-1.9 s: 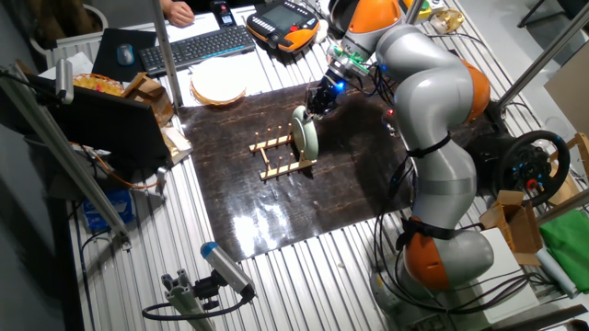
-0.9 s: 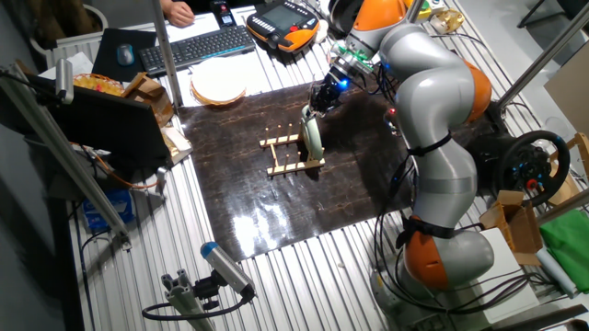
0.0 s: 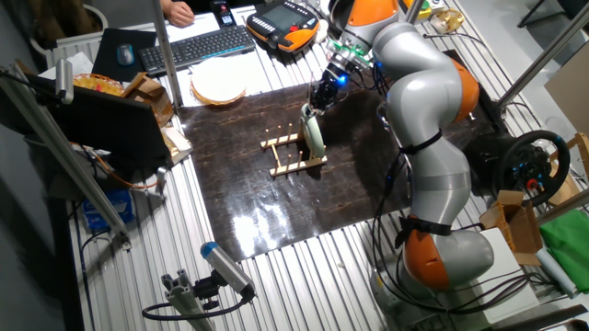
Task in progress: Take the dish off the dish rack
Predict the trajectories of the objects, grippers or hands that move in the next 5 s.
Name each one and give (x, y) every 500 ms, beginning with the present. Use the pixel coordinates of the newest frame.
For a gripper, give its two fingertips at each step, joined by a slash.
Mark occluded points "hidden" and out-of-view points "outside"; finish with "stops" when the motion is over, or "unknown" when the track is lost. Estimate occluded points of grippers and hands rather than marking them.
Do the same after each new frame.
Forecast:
gripper: (308, 116)/(309, 116) (307, 115)/(308, 115) (306, 114)/(307, 114) (303, 110)/(304, 110) stops

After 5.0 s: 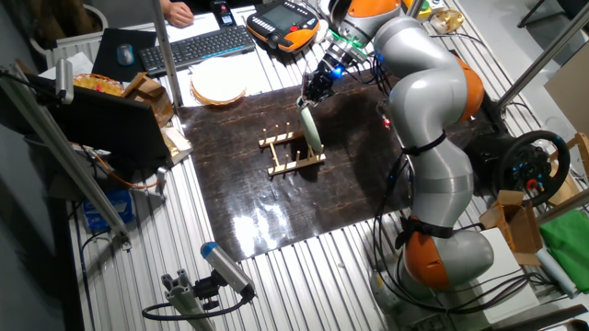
pale green dish: (309, 124) (310, 123) (310, 123) (310, 122) (310, 122) (310, 122) (313, 121) (316, 119) (318, 117) (337, 107) (345, 104)
gripper: (301, 107)/(302, 107) (301, 106)/(302, 107) (301, 106)/(302, 107) (301, 106)/(302, 106) (301, 106)/(302, 106) (301, 106)/(302, 106) (301, 106)/(301, 106) (305, 101)/(306, 101) (309, 99)/(309, 99) (324, 93)/(324, 93) (334, 92)/(334, 92)

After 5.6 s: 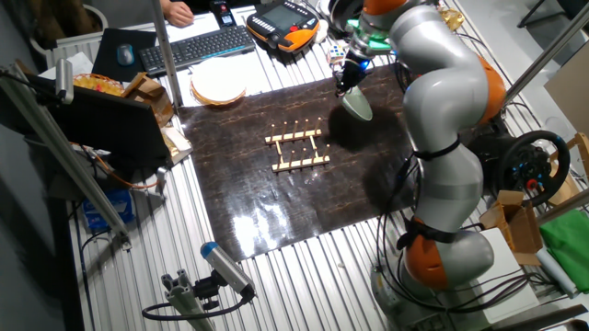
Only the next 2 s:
pale green dish: (354, 100) (354, 99) (351, 102) (346, 109) (342, 118)

